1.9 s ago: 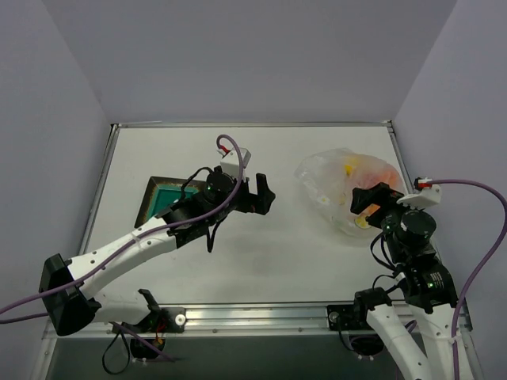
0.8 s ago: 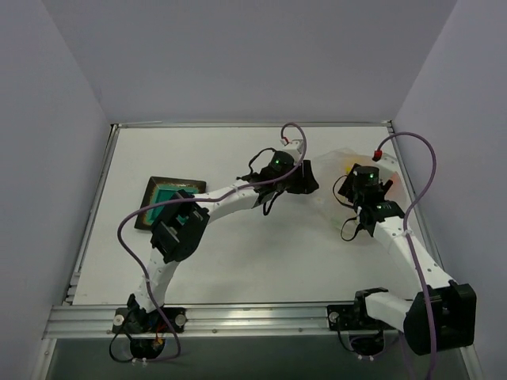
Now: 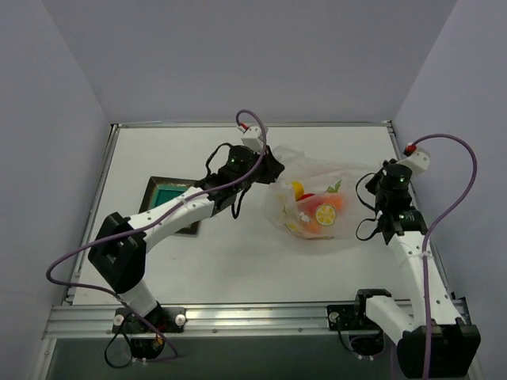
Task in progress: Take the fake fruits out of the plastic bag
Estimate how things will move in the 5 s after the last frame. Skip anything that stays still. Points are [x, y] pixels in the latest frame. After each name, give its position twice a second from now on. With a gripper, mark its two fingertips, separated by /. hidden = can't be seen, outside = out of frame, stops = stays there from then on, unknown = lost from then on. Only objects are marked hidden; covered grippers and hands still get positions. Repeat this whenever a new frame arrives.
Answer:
clear printed plastic bag: [318, 194] [319, 200] [321, 198] [323, 194] [325, 191] [326, 192] [327, 202] [329, 207] [333, 205] stops
red round fruit: [309, 204] [320, 199] [320, 198] [318, 198] [317, 199] hidden [316, 198] [313, 201] [315, 202] stops
robot's left gripper: [285, 166]/[285, 166] [279, 186]/[279, 186] [275, 185]/[288, 187] [260, 175]/[282, 180] [290, 194]/[309, 203] [310, 180]/[324, 184] [271, 195]/[284, 196] [270, 212]/[283, 215] [267, 215]/[286, 219] [289, 207]/[308, 215] [295, 208]/[307, 213]
robot's right gripper: [377, 174]/[377, 174] [379, 183]/[380, 184] [377, 167]/[396, 186] [361, 176]/[365, 178] [329, 180]/[333, 181] [328, 171]/[328, 171] [354, 202]/[354, 202] [343, 212]/[344, 213] [331, 199]/[338, 203] [325, 204]/[325, 204] [327, 216]/[328, 216]

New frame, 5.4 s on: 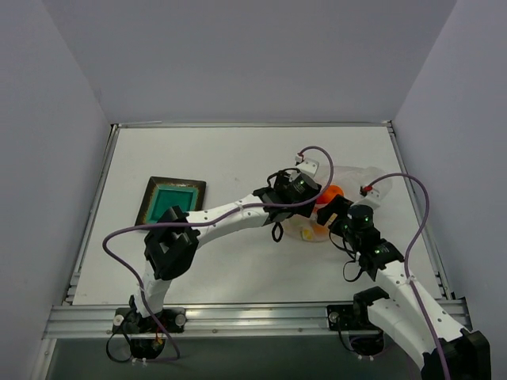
clear printed plastic bag: [333, 202] [331, 203] [329, 202] [326, 199] [319, 194] [315, 192] [317, 194] [318, 193] [317, 190] [314, 192] [317, 195]
orange persimmon with green leaves: [318, 224] [319, 225] [321, 225] [317, 220] [305, 212] [297, 207] [303, 207] [305, 207] [307, 207] [307, 208] [308, 211]
red round fruit: [318, 200] [316, 200] [315, 200] [314, 196] [308, 189] [306, 185] [308, 189] stops
robot's left gripper: [290, 197]/[310, 204] [288, 198]/[307, 204] [289, 190]/[309, 194] [298, 191]/[301, 191] [290, 176]/[290, 176] [289, 164]/[289, 164] [285, 186]/[285, 186] [281, 183]/[291, 183] [285, 192]/[292, 193] [303, 193]/[312, 195] [288, 219]/[307, 225]
robot's right gripper: [320, 210]/[336, 218] [325, 196]/[341, 206] [331, 199]/[342, 207] [335, 209]/[335, 209] [332, 220]/[332, 220] [327, 239]/[327, 239] [317, 234]/[320, 235] [319, 213]/[320, 213] [310, 181]/[312, 182] [318, 205]/[319, 206] [318, 227]/[320, 228]

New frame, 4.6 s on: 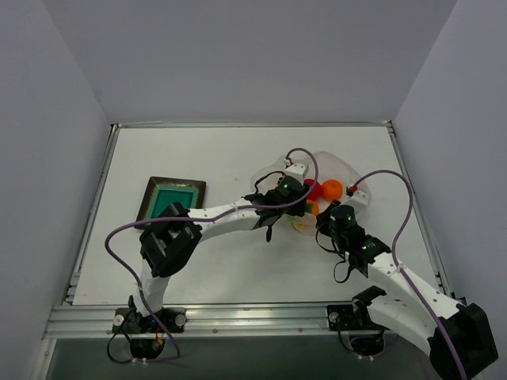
orange persimmon with green leaves: [307, 209] [309, 211] [309, 212] [307, 214] [306, 214] hidden [303, 185] [190, 175] hidden hidden [181, 204]
robot's left gripper: [300, 202]/[309, 204] [290, 219]/[310, 226] [300, 208]/[321, 214] [308, 203]/[331, 209] [300, 209]/[323, 216] [298, 211]/[318, 217] [298, 185]/[317, 190] [174, 182]/[194, 173] [170, 205]/[190, 193] [202, 210]/[226, 204] [287, 214]/[313, 223]
robot's right gripper: [318, 215]/[320, 216] [319, 227]/[320, 228] [319, 229]/[320, 230] [317, 230]/[318, 230] [316, 231]/[317, 231] [317, 230]/[318, 230] [318, 230]/[319, 231] [317, 229]/[319, 230] [317, 229]/[320, 230] [318, 230]/[321, 231] [332, 214]/[335, 216]

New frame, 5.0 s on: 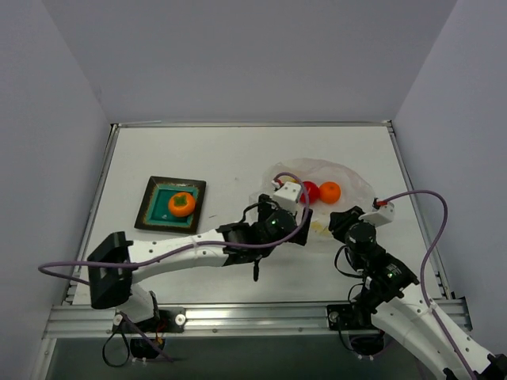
red round fruit: [307, 192] [310, 192] [311, 191] [310, 187] [310, 183] [268, 192] hidden hidden [158, 192] stops
robot's left gripper: [284, 216]/[309, 224] [294, 195]/[319, 203] [299, 192]/[322, 200] [304, 192]/[320, 198] [302, 183]/[318, 189] [211, 187]/[230, 185] [156, 203]/[171, 192] [154, 200]/[168, 187] [163, 187]/[183, 171] [276, 205]/[294, 208] [317, 196]/[337, 200]
robot's right gripper: [332, 214]/[335, 216] [335, 219]/[341, 224] [328, 223]/[340, 231] [326, 223]/[339, 231] [330, 224]/[340, 231] [329, 224]/[339, 231] [325, 224]/[335, 231] [325, 223]/[335, 230] [325, 222]/[335, 229] [330, 218]/[339, 224] [349, 210]/[359, 218]

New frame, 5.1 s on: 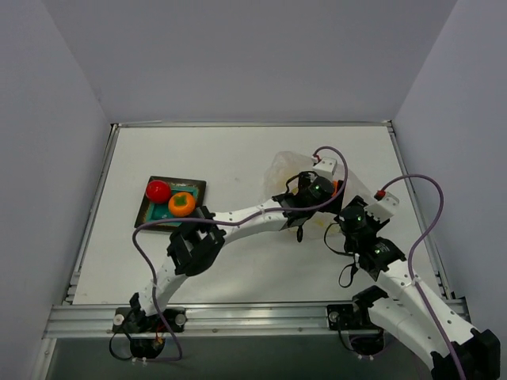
plain round orange: [333, 190] [335, 188] [327, 188] [314, 191] hidden hidden hidden hidden [157, 215] stops
robot's left gripper: [319, 194]/[342, 199] [320, 186]/[343, 191] [317, 190]/[336, 195] [320, 185]/[338, 192] [244, 200]/[264, 206] [155, 224]/[174, 214] [149, 225]/[165, 212] [147, 216]/[167, 199] [231, 212]/[245, 212] [306, 199]/[315, 201] [306, 202]/[309, 203]
robot's right gripper: [347, 210]/[359, 219] [341, 213]/[348, 219] [336, 215]/[343, 220] stops

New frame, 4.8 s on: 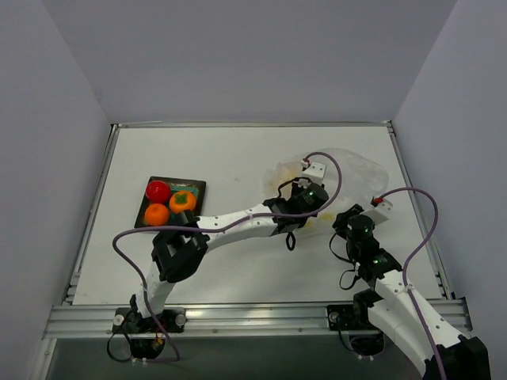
clear printed plastic bag: [325, 191] [326, 195] [322, 198] [322, 197] [320, 195] [312, 188] [303, 182] [302, 184] stops
small yellow fruit: [288, 177] [290, 181] [291, 181] [289, 178] [288, 177] hidden hidden hidden [297, 184] hidden hidden
robot's left gripper: [310, 199]/[317, 201] [265, 190]/[281, 192] [283, 186]/[297, 190] [307, 198]/[312, 200] [296, 187]/[304, 188] [277, 171]/[298, 175] [271, 168]/[293, 173] [275, 172]/[291, 178] [290, 181]/[306, 188] [238, 196]/[256, 203] [195, 171]/[214, 169]

